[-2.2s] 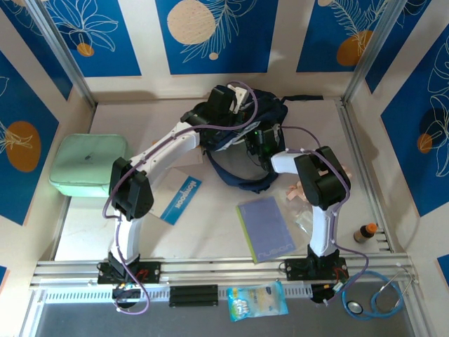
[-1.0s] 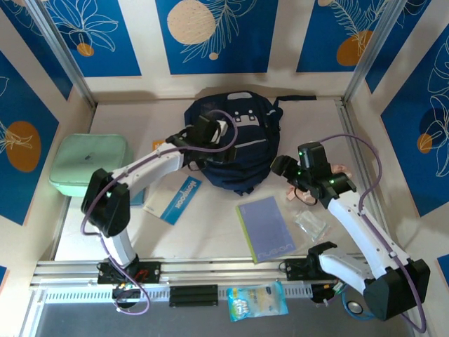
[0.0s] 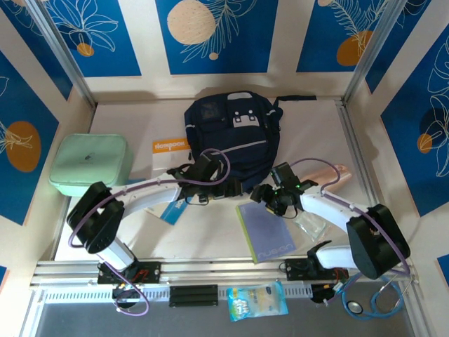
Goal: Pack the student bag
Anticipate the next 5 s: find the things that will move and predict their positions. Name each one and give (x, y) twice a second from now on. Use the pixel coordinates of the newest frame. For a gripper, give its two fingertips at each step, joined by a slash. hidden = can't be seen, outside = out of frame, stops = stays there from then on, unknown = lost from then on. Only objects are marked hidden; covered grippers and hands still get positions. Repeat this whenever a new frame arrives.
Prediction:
purple notebook with green spine: (265, 229) (272, 223) (272, 223) (272, 223) (272, 223) (274, 220) (274, 219) (253, 177) (239, 150) (225, 124) (230, 134)
robot's left gripper: (216, 197)/(238, 193) (229, 205)/(246, 203) (243, 212)/(253, 211) (245, 213)/(256, 211) (248, 212)/(256, 211) (260, 204)/(264, 204) (263, 203)/(266, 203) (244, 167)/(244, 167) (213, 122)/(213, 122) (210, 119)/(210, 118) (202, 135)/(207, 128)
robot's right gripper: (260, 191)/(270, 204) (277, 186)/(285, 199) (284, 195)/(293, 208) (282, 200)/(291, 214) (281, 201)/(291, 214) (282, 200)/(291, 213) (281, 200)/(289, 212) (281, 166)/(287, 182) (255, 143)/(255, 163) (247, 125)/(243, 140) (248, 135)/(248, 136)

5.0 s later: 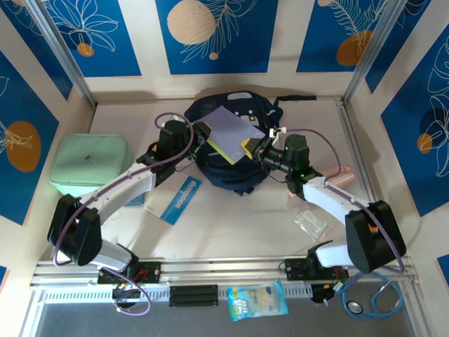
navy backpack: (234, 140) (234, 140) (233, 139) (233, 138) (234, 140) (241, 149) (243, 150) stops
purple notebook with green spine: (230, 134) (279, 136) (291, 144) (304, 153) (305, 159) (265, 157) (255, 144) (248, 143) hidden hidden hidden
robot's left gripper: (202, 135)/(207, 129) (211, 144)/(234, 148) (236, 153)/(245, 167) (238, 155)/(240, 158) (238, 133)/(238, 133) (249, 129)/(249, 130) (251, 128)/(251, 128) (249, 127)/(249, 127) (249, 135)/(249, 135) (208, 153)/(229, 157) (146, 164)/(170, 157)
robot's right gripper: (248, 135)/(248, 136) (295, 139)/(296, 140) (313, 150)/(313, 151) (320, 157)/(320, 158) (321, 163)/(321, 164) (280, 159)/(280, 160) (267, 147)/(267, 147) (258, 136)/(257, 152) (288, 155)/(289, 172) (264, 149)/(274, 164) (187, 173)/(199, 178)

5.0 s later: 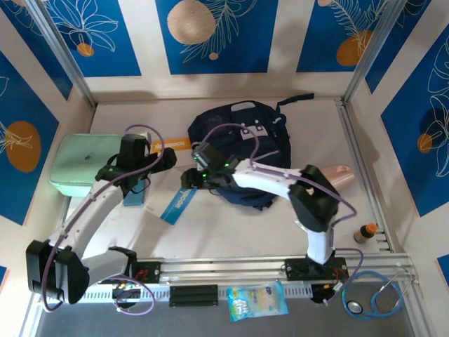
white and blue notebook: (173, 196) (173, 196) (191, 202) (194, 204) (192, 203) (189, 202) (190, 202) (184, 182) (188, 141) (207, 124) (222, 122)
robot's left gripper: (146, 164)/(170, 157) (134, 169)/(158, 160) (139, 173)/(163, 165) (161, 193)/(177, 188) (170, 199)/(180, 195) (171, 200)/(178, 197) (177, 196)/(181, 194) (170, 176)/(170, 176) (179, 137)/(179, 137) (196, 123)/(196, 123) (197, 122)/(197, 122)
robot's right gripper: (188, 172)/(200, 178) (168, 194)/(178, 196) (192, 202)/(202, 204) (201, 180)/(211, 183) (201, 183)/(210, 186) (192, 181)/(201, 183) (190, 180)/(198, 183) (207, 159)/(220, 166) (234, 146)/(240, 163) (232, 128)/(229, 146) (229, 129)/(227, 134)

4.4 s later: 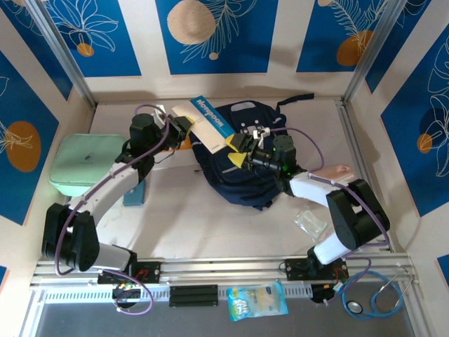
white and blue notebook: (204, 124) (219, 122) (234, 120) (282, 131) (306, 141) (310, 144) (311, 144) (313, 145) (304, 153) (288, 153) (269, 146)
robot's left gripper: (194, 123)/(194, 123) (197, 122)/(197, 122) (199, 139)/(206, 132) (226, 152)/(246, 161) (246, 167)/(256, 178) (247, 168)/(252, 175) (246, 169)/(252, 178) (249, 172)/(249, 172) (241, 140)/(241, 140) (243, 133)/(243, 133) (244, 134)/(244, 134)
robot's right gripper: (234, 130)/(231, 149) (229, 126)/(226, 136) (241, 127)/(241, 127) (296, 137)/(296, 138) (315, 150)/(316, 151) (319, 152)/(319, 153) (320, 153)/(320, 153) (320, 153)/(320, 154) (323, 159)/(323, 160) (282, 159)/(283, 159) (268, 156)/(268, 156)

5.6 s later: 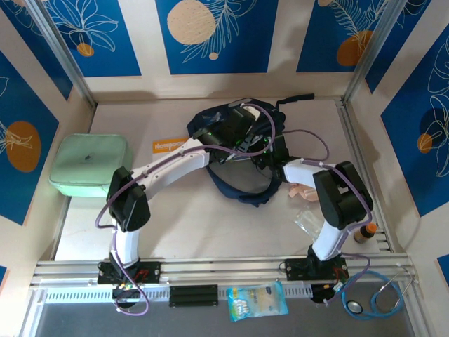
white and orange notebook: (177, 153) (177, 153) (177, 153) (177, 153) (177, 155) (174, 169) (169, 198) (173, 204) (178, 204) (184, 205) (187, 203)
robot's left gripper: (241, 131)/(241, 131) (240, 131)/(240, 131) (228, 150)/(240, 156) (171, 153)/(192, 151) (184, 157)/(202, 152) (183, 174)/(200, 166) (171, 209)/(188, 202) (156, 213)/(167, 208) (159, 211)/(167, 207) (174, 204)/(181, 200) (171, 193)/(182, 188)
robot's right gripper: (252, 141)/(253, 146) (261, 149)/(263, 163) (284, 148)/(291, 163) (263, 146)/(274, 160) (260, 147)/(270, 161) (260, 146)/(270, 160) (231, 148)/(241, 157) (188, 172)/(192, 173) (186, 186)/(189, 187) (205, 201)/(208, 202) (201, 194)/(205, 195)

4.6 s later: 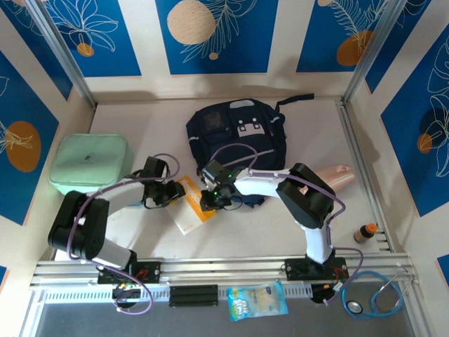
white and orange notebook: (185, 205) (188, 203) (189, 202) (190, 201) (194, 199) (191, 194) (188, 172) (184, 150) (203, 134) (213, 128) (213, 134)
robot's left gripper: (176, 201)/(183, 197) (168, 193)/(179, 188) (166, 208)/(175, 202) (168, 208)/(175, 203) (177, 196)/(183, 192) (177, 201)/(183, 196) (178, 201)/(178, 201) (173, 161)/(173, 161) (199, 133)/(200, 133) (206, 129)/(206, 128) (205, 136)/(205, 136)
robot's right gripper: (205, 202)/(208, 203) (197, 186)/(201, 188) (193, 183)/(200, 185) (195, 186)/(202, 188) (197, 184)/(204, 187) (197, 184)/(203, 186) (197, 184)/(203, 187) (214, 154)/(224, 161) (227, 139)/(231, 156) (224, 132)/(224, 147) (229, 132)/(229, 139)

